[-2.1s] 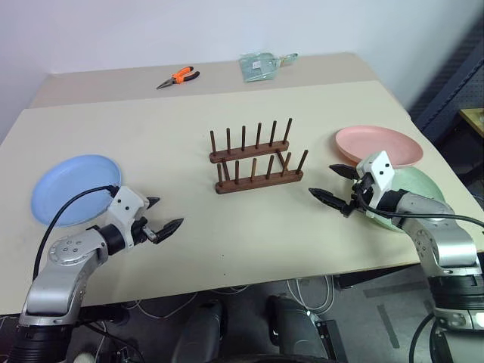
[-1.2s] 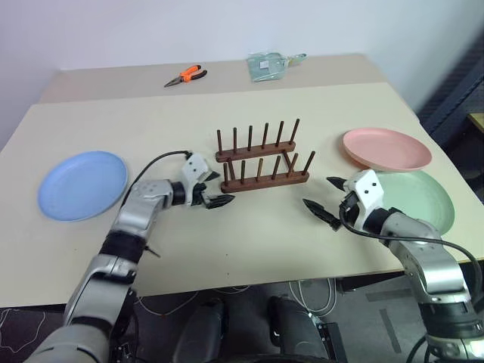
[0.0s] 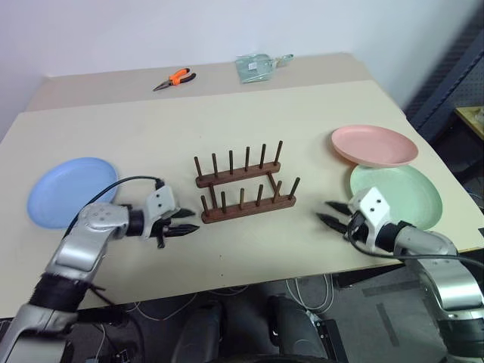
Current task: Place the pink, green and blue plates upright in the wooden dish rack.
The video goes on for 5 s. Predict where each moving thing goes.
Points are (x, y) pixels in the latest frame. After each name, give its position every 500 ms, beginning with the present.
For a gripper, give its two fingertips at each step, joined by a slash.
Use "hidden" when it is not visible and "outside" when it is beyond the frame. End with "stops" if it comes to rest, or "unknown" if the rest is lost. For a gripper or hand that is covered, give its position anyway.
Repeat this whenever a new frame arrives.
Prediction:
wooden dish rack: (246, 187) (255, 182) (254, 165) (249, 155) (250, 155) (252, 155) stops
pink plate: (374, 146) (385, 150) (383, 150) (378, 147) (384, 132) (371, 108) (297, 67) (294, 96) (296, 116) (294, 125) (293, 125)
green plate: (396, 197) (405, 202) (404, 201) (399, 199) (400, 199) (402, 200) (408, 203) (406, 203) (408, 203) (407, 200) (378, 161)
blue plate: (73, 192) (83, 186) (82, 188) (76, 192) (77, 191) (79, 190) stops
left gripper: (200, 227)/(196, 213) (219, 218)/(217, 214) (223, 199)/(222, 197) (219, 198)/(218, 197) (241, 210)/(239, 208) (254, 215)/(252, 212) (237, 200)/(235, 197) (237, 201)/(236, 198) (237, 202)/(235, 199) (241, 204)/(239, 201) (236, 201)/(234, 198)
right gripper: (316, 214)/(324, 202) (287, 210)/(291, 206) (286, 192)/(292, 186) (309, 185)/(326, 163) (345, 172)/(354, 160) (356, 151)/(359, 147) (289, 111)/(293, 108) (297, 131)/(302, 126) (314, 153)/(328, 132) (346, 188)/(360, 167) (353, 167)/(358, 159)

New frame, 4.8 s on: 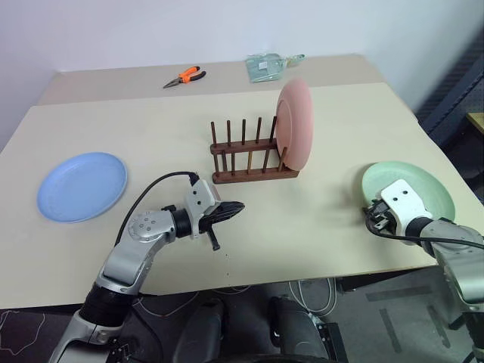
green plate: (408, 197) (333, 107) (264, 39) (251, 98) (252, 126) (255, 126) (253, 126) stops
blue plate: (82, 187) (78, 188) (76, 190) (74, 191) (74, 191) (77, 190) (83, 177) (129, 115) (177, 72) (175, 67) (184, 65)
left gripper: (245, 206)/(244, 203) (222, 193)/(220, 190) (203, 186)/(200, 184) (205, 188)/(202, 185) (191, 192)/(184, 186) (92, 198)/(84, 198) (58, 191)/(55, 195) (83, 116)/(79, 119) (116, 57)/(108, 64) (61, 40)/(33, 64) (110, 115)/(76, 123)
right gripper: (374, 206)/(378, 197) (322, 109)/(327, 103) (272, 20)/(278, 19) (248, 70)/(252, 69) (238, 84)/(244, 77) (202, 147)/(209, 107) (189, 176)/(197, 125) (190, 166)/(196, 119) (183, 142)/(183, 114) (180, 129)/(180, 117) (183, 105)/(186, 101)

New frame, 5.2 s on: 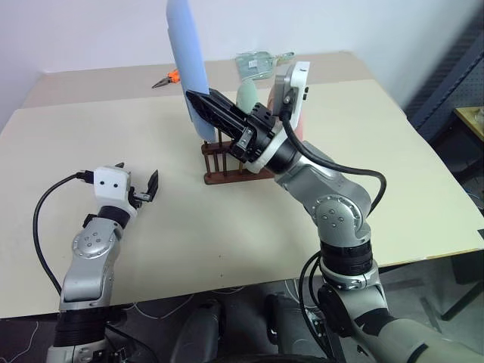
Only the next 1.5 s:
blue plate: (190, 64) (206, 97) (214, 116) (218, 129)
left gripper: (157, 169)/(124, 163) (170, 176)/(139, 169) (178, 178)/(147, 170) (181, 179)/(150, 170)
right gripper: (186, 92)/(190, 90) (197, 101)/(201, 100) (209, 85)/(229, 66) (261, 57)/(299, 17)

